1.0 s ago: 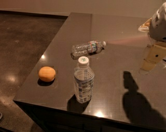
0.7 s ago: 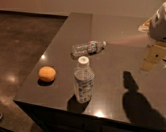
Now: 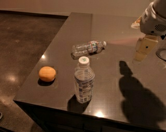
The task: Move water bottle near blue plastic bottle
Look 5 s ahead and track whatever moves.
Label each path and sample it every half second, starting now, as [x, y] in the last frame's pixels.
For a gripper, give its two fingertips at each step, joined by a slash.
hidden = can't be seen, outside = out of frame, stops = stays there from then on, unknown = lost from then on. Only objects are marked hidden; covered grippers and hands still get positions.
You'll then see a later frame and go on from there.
clear water bottle with red-edged label: [88, 48] [88, 48] [88, 48] [88, 48] [88, 48] [88, 48] [88, 49] [91, 49] [97, 51] [106, 57] [113, 64]
robot gripper: [136, 63]/[132, 27] [125, 56]/[120, 24] [113, 52]/[107, 23] [105, 55]/[98, 29] [102, 56]/[95, 33] [100, 56]/[94, 37] [98, 54]/[96, 45] [100, 53]/[98, 46] [106, 55]/[104, 47] [116, 62]/[113, 53] [123, 71]/[120, 60]

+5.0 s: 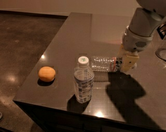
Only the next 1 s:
clear water bottle with red-edged label: [113, 64] [112, 72] [110, 77]
robot gripper: [123, 71]/[120, 60] [122, 79]/[119, 67] [121, 84]/[118, 72]

